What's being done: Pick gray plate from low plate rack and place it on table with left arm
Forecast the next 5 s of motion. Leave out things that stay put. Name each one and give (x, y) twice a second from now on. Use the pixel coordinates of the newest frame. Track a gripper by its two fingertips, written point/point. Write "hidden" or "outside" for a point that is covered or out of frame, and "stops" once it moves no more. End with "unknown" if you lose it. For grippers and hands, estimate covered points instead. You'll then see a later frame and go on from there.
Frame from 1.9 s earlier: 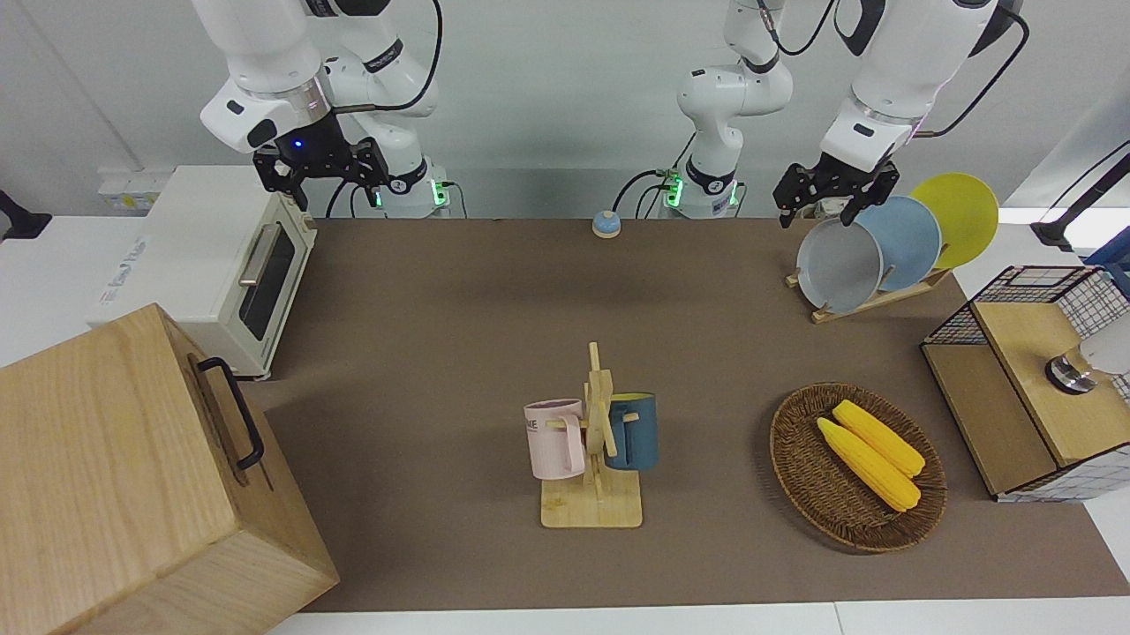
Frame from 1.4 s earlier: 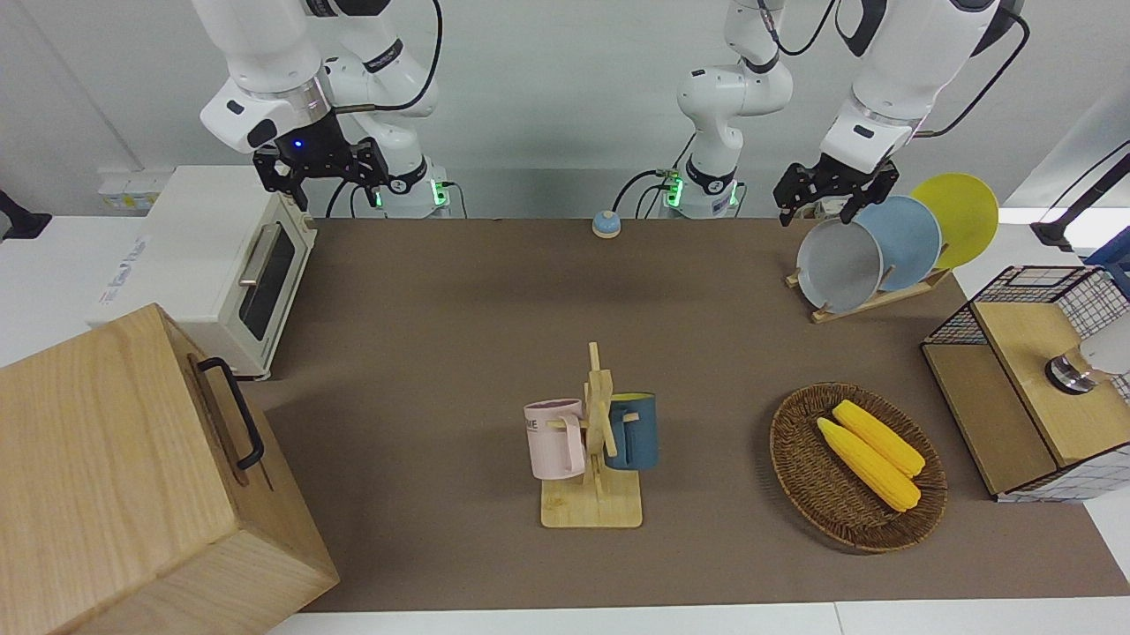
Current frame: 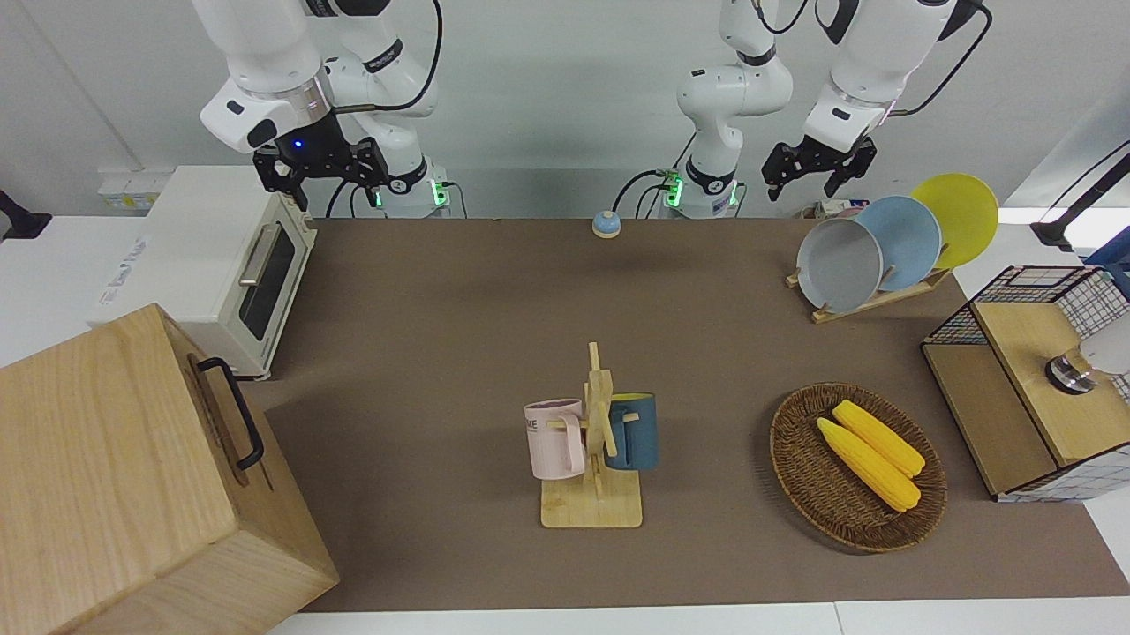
gray plate: (839, 265) (839, 265) (839, 265) (839, 265) (839, 265) (839, 265) (839, 265) (841, 264) (845, 262) (858, 240) (842, 230)
right gripper: (772, 199)/(830, 196) (801, 205)/(854, 198) (832, 215)/(883, 203) (843, 226)/(892, 212) (842, 243)/(890, 228) (840, 252)/(884, 239) (847, 258)/(872, 250) (856, 256)/(863, 252) (861, 253)/(866, 250) (875, 231)/(881, 227) (860, 221)/(865, 220)

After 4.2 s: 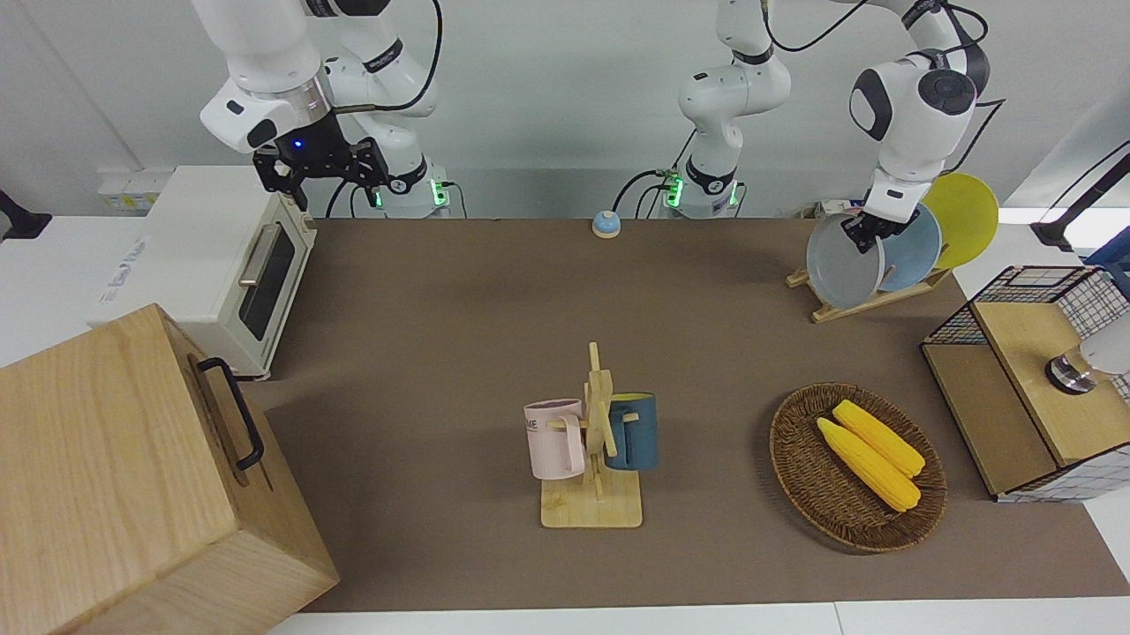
gray plate: (846, 261) (863, 228) (828, 232) (791, 237) (754, 251) (732, 269) (726, 274) (722, 279) (720, 283) (719, 287) (718, 293)
right gripper: (862, 252)/(867, 249) (881, 219)/(886, 216) (846, 222)/(852, 222) (811, 227)/(816, 231) (775, 244)/(778, 250) (751, 264)/(754, 269) (744, 269)/(748, 274) (739, 272)/(743, 279) (734, 273)/(739, 280) (732, 274)/(747, 284) (738, 276)/(770, 291)

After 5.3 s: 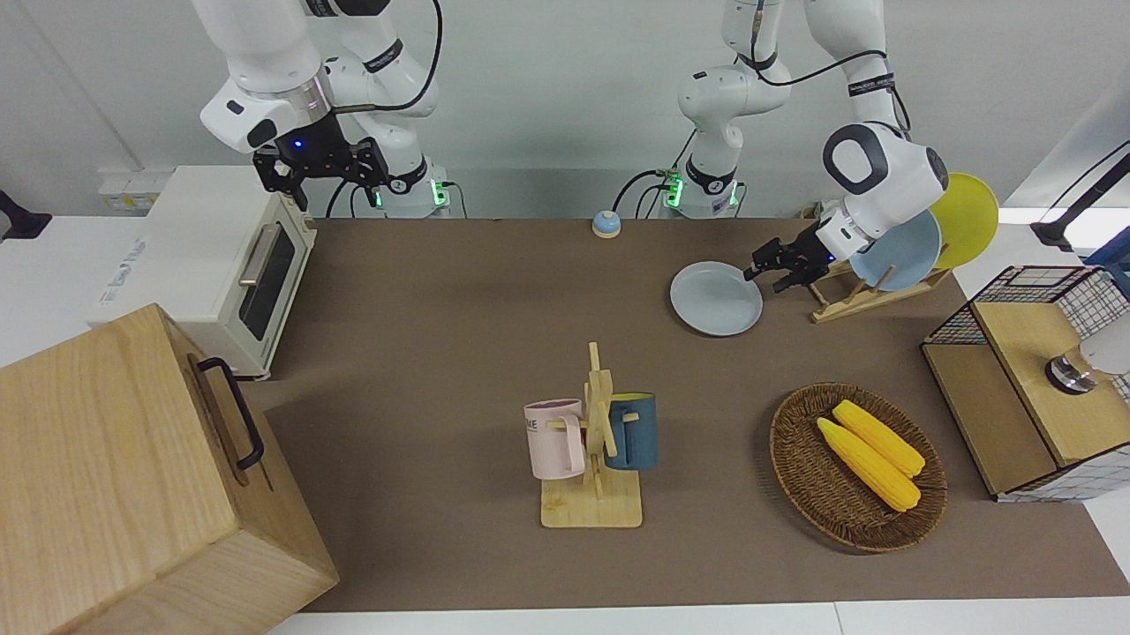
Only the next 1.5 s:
right gripper: (745, 277)/(775, 291) (765, 266)/(804, 275) (785, 254)/(832, 259) (798, 247)/(851, 249)

